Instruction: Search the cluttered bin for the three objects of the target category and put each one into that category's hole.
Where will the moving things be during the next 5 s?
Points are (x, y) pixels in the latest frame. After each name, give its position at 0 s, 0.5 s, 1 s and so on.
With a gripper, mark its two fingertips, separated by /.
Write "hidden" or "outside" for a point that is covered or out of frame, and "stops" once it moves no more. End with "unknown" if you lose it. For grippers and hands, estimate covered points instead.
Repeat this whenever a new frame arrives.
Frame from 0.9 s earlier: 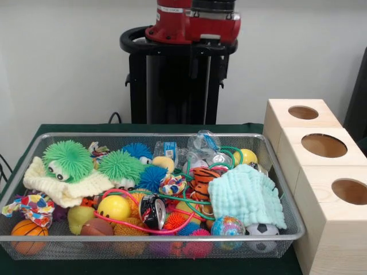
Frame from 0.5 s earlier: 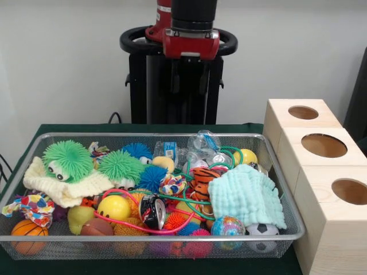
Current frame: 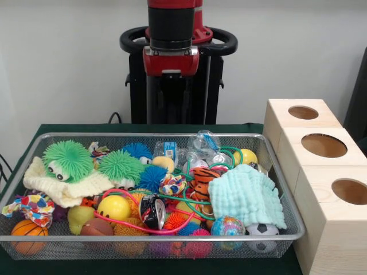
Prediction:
gripper: (183, 111)/(163, 111) (188, 136)/(167, 137) (203, 153)/(180, 156) (196, 159)/(173, 161) (200, 171)/(177, 173) (215, 173)/(192, 176) (216, 174)/(194, 177) (209, 178)/(187, 182) (204, 174)/(183, 178) (213, 169)/(194, 174) (217, 167)/(198, 173)

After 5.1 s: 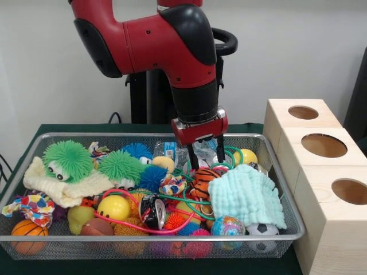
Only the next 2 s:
gripper: (217, 167)/(198, 173) (211, 166)/(193, 172) (206, 165)/(187, 171) stops

